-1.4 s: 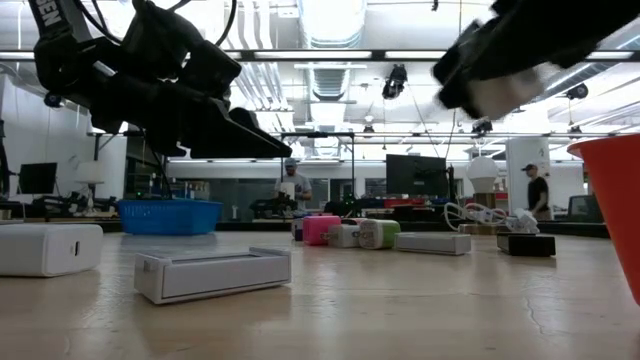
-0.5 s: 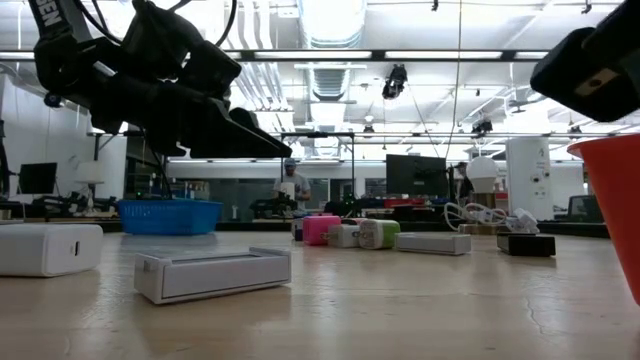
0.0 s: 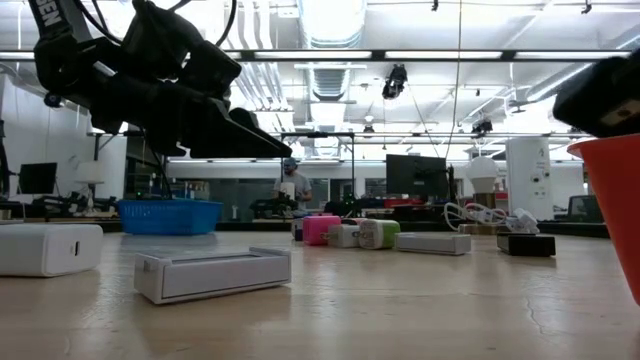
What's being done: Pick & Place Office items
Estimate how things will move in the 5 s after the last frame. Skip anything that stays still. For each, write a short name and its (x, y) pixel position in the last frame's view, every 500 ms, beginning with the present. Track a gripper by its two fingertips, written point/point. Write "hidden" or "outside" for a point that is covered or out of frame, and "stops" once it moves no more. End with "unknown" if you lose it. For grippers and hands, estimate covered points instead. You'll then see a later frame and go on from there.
robot's left gripper: (292, 154)/(277, 154) (292, 153)/(277, 154) (292, 153)/(277, 154) (292, 153)/(277, 154) (294, 148)/(279, 147) (298, 133)/(288, 125) (302, 110)/(300, 95) (304, 97)/(302, 82) (309, 104)/(311, 93) (347, 158)/(353, 152) (362, 165)/(350, 166)
robot's right gripper: outside outside outside outside outside/(467, 25) outside (402, 11)/(390, 25) (449, 20)/(435, 32) (451, 64)/(441, 70) (433, 92)/(427, 95) (437, 98)/(430, 101)

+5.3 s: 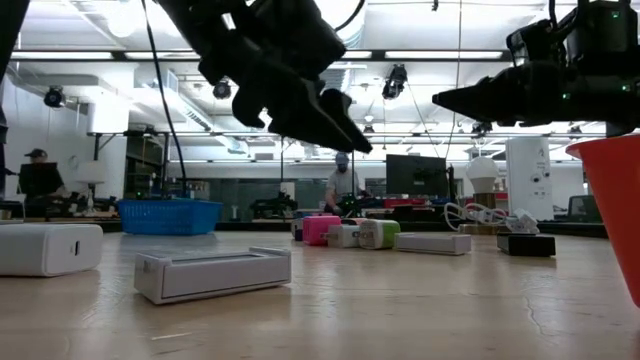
flat white box: (432, 243) (432, 243) (429, 243) (426, 243) (424, 243) (417, 236) (397, 218) (369, 131) (313, 100) (270, 117) (243, 140)
pink charger cube: (322, 230) (322, 230) (322, 230) (322, 230) (322, 230) (318, 230) (308, 230) stops
small white plug adapter: (343, 236) (343, 236) (343, 236) (343, 236) (343, 236) (338, 236) (326, 235) stops
green and white charger: (379, 234) (379, 234) (379, 234) (379, 234) (379, 234) (373, 234) (357, 233) stops
robot's left gripper: (372, 146)/(352, 146) (425, 204)/(393, 207) (452, 235)/(426, 250) (445, 233)/(424, 248) (433, 247)/(422, 255) (434, 259)/(425, 266) (414, 232)/(407, 240) (380, 107)/(378, 109) (315, 97)/(316, 98) (255, 112)/(256, 112) (236, 131)/(238, 130)
robot's right gripper: (436, 99)/(430, 101) (431, 109)/(430, 109) (438, 116)/(441, 115) (451, 103)/(454, 104) (455, 103)/(456, 104) (455, 102)/(456, 103) (455, 109)/(456, 110) (456, 102)/(456, 105) (467, 74)/(457, 83) (476, 65)/(461, 77) (476, 68)/(461, 79)

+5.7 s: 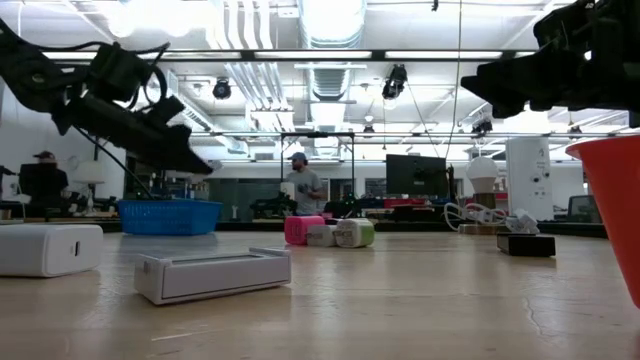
flat white box: (205, 171) (191, 191) (183, 201) hidden hidden hidden hidden hidden hidden hidden hidden
robot's left gripper: (204, 174)/(209, 175) (182, 190)/(188, 192) (172, 200)/(179, 203) (168, 213)/(175, 216) (176, 210)/(183, 213) (173, 217)/(183, 222) (188, 199)/(197, 203) (239, 170)/(244, 171) (277, 126)/(276, 122) (268, 126)/(263, 123) (258, 119)/(253, 116)
robot's right gripper: (474, 72)/(460, 83) (474, 72)/(460, 83) (474, 71)/(460, 82) (474, 70)/(459, 81) (472, 72)/(458, 83) (472, 75)/(458, 86) (470, 78)/(458, 88) (470, 87)/(457, 97) (436, 94)/(428, 101) (399, 158)/(390, 159) (368, 182)/(358, 184)

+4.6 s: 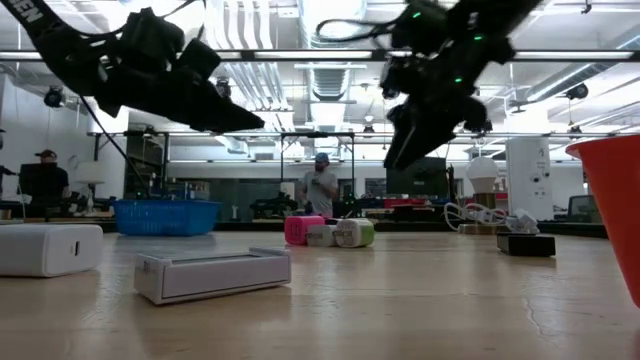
pink and white charger: hidden hidden hidden hidden hidden hidden hidden hidden (335, 160) (361, 87) (435, 50)
robot's right gripper: (396, 168)/(386, 168) (369, 189)/(359, 192) (361, 214)/(352, 216) (360, 220)/(352, 222) (358, 221)/(351, 223) (362, 226)/(356, 228) (363, 236)/(359, 235) (360, 235)/(358, 235) (334, 166)/(332, 169) (325, 68)/(318, 77) (379, 34)/(366, 48)

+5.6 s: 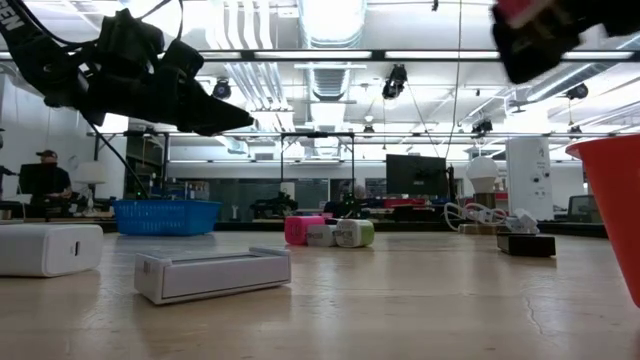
robot's left gripper: (254, 121)/(249, 117) (254, 121)/(249, 117) (254, 121)/(249, 117) (254, 121)/(249, 117) (254, 121)/(249, 117) (254, 121)/(249, 117) (254, 121)/(249, 117) (254, 122)/(249, 118) (249, 149)/(240, 147) (274, 139)/(276, 128) (301, 193)/(312, 188)
robot's right gripper: outside/(501, 12) outside outside outside outside outside outside (545, 106)/(487, 106) (478, 144)/(439, 132) (457, 142)/(435, 133) (469, 134)/(448, 129)

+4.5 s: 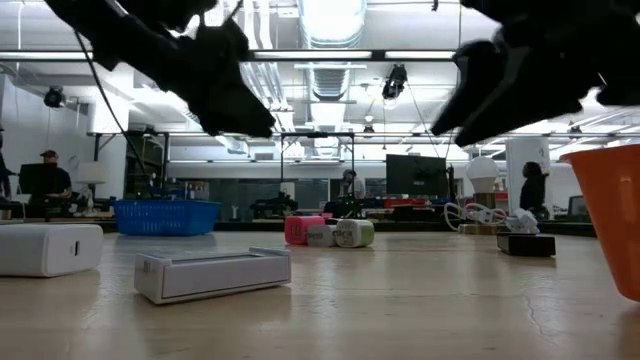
pink charger cube: (305, 230) (305, 230) (305, 230) (305, 230) (307, 230) (308, 230) (308, 229) (297, 208) (271, 158) (244, 116) (244, 95)
robot's left gripper: (274, 139)/(276, 128) (301, 193)/(312, 188) (301, 214)/(314, 213) (301, 226)/(315, 226) (296, 240)/(309, 240) (300, 239)/(307, 240) (300, 238)/(305, 240) (291, 226)/(294, 230) (268, 166)/(271, 164) (249, 124)/(248, 121) (252, 97)/(245, 92)
robot's right gripper: (457, 142)/(435, 133) (469, 134)/(448, 129) (481, 132)/(457, 127) (482, 135)/(458, 129) (482, 133)/(458, 128) (481, 133)/(459, 128) (481, 132)/(459, 128) (479, 130)/(458, 126) (463, 111)/(444, 110) (441, 79)/(427, 82) (435, 77)/(425, 83)

